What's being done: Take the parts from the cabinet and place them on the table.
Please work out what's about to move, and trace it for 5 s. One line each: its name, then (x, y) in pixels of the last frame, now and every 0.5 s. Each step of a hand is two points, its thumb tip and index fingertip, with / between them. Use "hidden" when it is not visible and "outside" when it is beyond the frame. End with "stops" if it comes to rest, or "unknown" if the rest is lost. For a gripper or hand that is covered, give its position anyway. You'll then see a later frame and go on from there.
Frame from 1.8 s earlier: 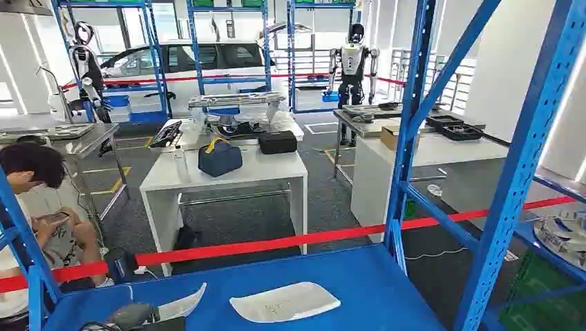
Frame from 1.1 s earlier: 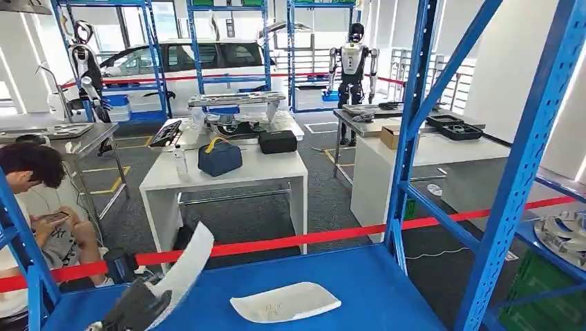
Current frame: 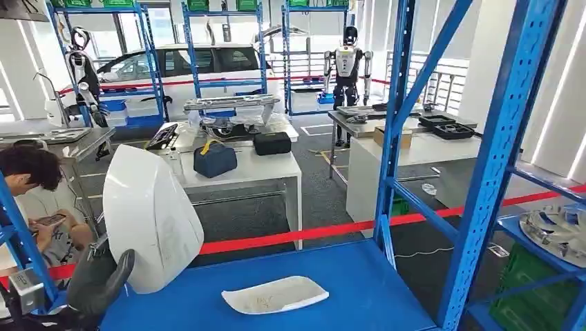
white curved plastic cover: (149, 219) (146, 220) (146, 223) (144, 228) (147, 226) (147, 226) (147, 226) (149, 222) (146, 225) (126, 238) (113, 247)
left robot hand: (130, 251)/(114, 234) (126, 253)/(110, 235) (125, 256)/(110, 238) (124, 261)/(109, 242) (126, 259)/(110, 241) (126, 258)/(111, 240) (126, 257)/(111, 240) (128, 253)/(112, 235) (124, 256)/(109, 238) (103, 270)/(87, 252) (91, 279)/(76, 261)

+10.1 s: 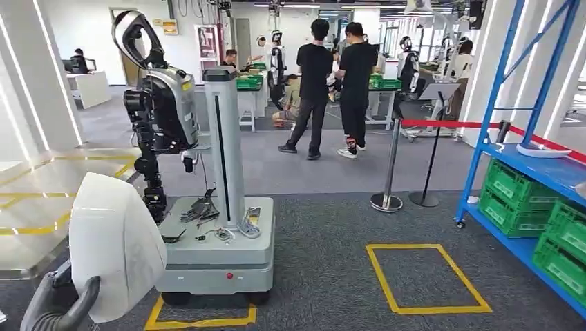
white curved plastic cover: (114, 248) (107, 255) (102, 257) (58, 258) (31, 259) (28, 261) (27, 260) (30, 257) (38, 253) (47, 249) (50, 249)
left robot hand: (94, 277)/(79, 259) (85, 285)/(70, 267) (81, 288)/(65, 270) (35, 290)/(24, 273) (6, 294)/(0, 277) (2, 298)/(0, 280) (3, 295)/(0, 278) (7, 290)/(0, 273) (20, 284)/(6, 267) (31, 280)/(14, 262) (32, 280)/(15, 262)

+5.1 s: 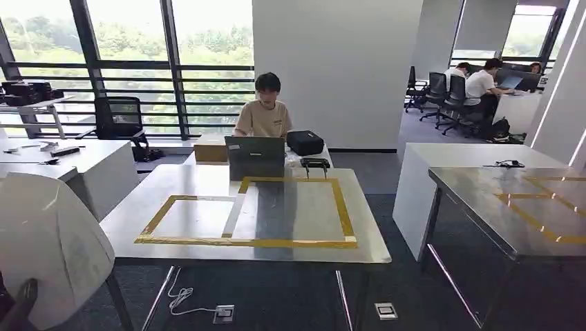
white curved plastic cover: (50, 250) (49, 249) (50, 247) (49, 246) (49, 247) (50, 248) (54, 252) (58, 255) (67, 256) (78, 257) (123, 283)
left robot hand: (32, 280)/(15, 262) (31, 278)/(14, 261) (33, 276)/(16, 258) (32, 276)/(14, 259) (30, 278)/(13, 260) (31, 280)/(15, 262) (36, 282)/(19, 264) (40, 285)/(24, 266) (50, 281)/(36, 264) (62, 275)/(49, 261) (115, 310)/(112, 297)

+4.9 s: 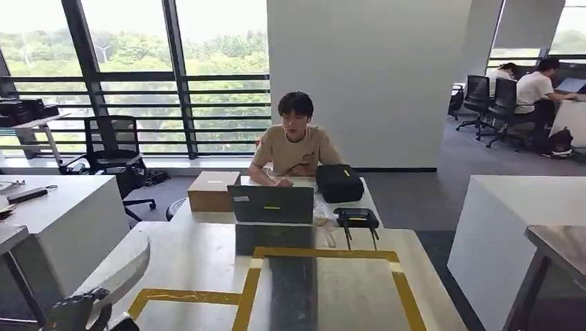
white curved plastic cover: (117, 276) (145, 313) (151, 330) hidden (108, 324) (115, 307) (128, 282) (143, 263) (160, 245) (177, 227) (186, 218)
left robot hand: (109, 306)/(106, 292) (138, 326)/(136, 318) (169, 326)/(164, 319) (160, 322)/(152, 313) (125, 327)/(117, 321) (108, 327)/(96, 321) (99, 323)/(83, 314) (80, 323)/(65, 315) outside outside outside

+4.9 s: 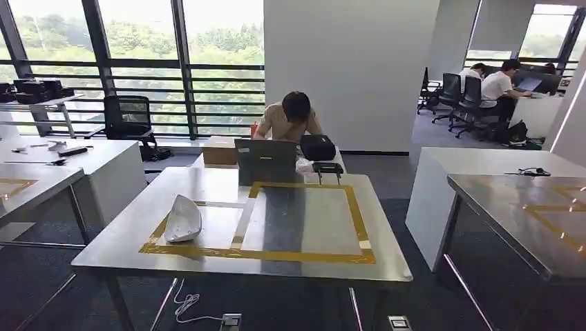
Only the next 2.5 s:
white curved plastic cover: (184, 220) (195, 208) (198, 196) (207, 186) (210, 179) (212, 173)

